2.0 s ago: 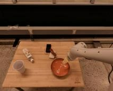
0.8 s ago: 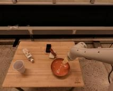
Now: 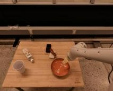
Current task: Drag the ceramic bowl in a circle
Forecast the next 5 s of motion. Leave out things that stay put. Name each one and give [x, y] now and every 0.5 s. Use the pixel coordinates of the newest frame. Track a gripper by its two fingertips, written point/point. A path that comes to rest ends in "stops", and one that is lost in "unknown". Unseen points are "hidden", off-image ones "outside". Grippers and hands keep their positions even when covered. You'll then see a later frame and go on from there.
orange ceramic bowl: [60, 67] [60, 67] [60, 67] [60, 67] [60, 67] [61, 67] [66, 63] [68, 57] [66, 52] [61, 50] [56, 53]
reddish-brown oblong item: [53, 52] [53, 52] [53, 52] [53, 52] [53, 52] [53, 52] [53, 52] [53, 52] [53, 52] [52, 53] [46, 54]
white rectangular bar: [52, 55] [52, 55] [52, 55] [52, 55] [52, 55] [52, 55] [52, 55] [52, 55] [52, 55] [51, 55] [50, 55]
robot's right gripper: [63, 63]/[72, 56] [63, 63]/[72, 56] [62, 62]/[70, 57] [61, 64]/[69, 58] [61, 66]/[68, 60] [66, 64]/[68, 63] [71, 60]/[72, 60] [75, 55]/[76, 54] [72, 49]/[73, 48] [66, 46]/[67, 45] [60, 48]/[62, 47]

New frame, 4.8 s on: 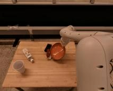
orange ceramic bowl: [58, 51] [52, 55] [54, 60] [56, 63] [64, 63] [69, 58] [66, 52] [59, 52] [54, 56] [58, 60] [62, 64]
reddish-brown oblong item: [48, 53] [42, 55] [42, 55] [42, 55] [42, 55] [42, 55] [42, 55] [42, 55] [41, 55] stops
white rectangular bar: [50, 55] [50, 55] [50, 55] [50, 55] [50, 55] [50, 55] [50, 55] [48, 55] [46, 55] stops
robot's right gripper: [62, 47]/[64, 46] [57, 50]/[59, 48] [57, 54]/[58, 53] [61, 58]/[63, 57] [70, 59]/[72, 58] [75, 54]/[76, 54] [71, 48]/[73, 48] [64, 47]/[65, 46] [58, 50]/[59, 49] [58, 57]/[59, 55] [66, 61]/[67, 59]

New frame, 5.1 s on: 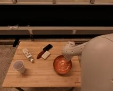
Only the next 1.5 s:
orange ceramic bowl: [63, 65] [66, 59] [62, 55] [60, 56]
robot's right gripper: [68, 60]/[69, 59] [71, 56]/[73, 55] [64, 53]/[71, 49] [59, 53]/[67, 47]

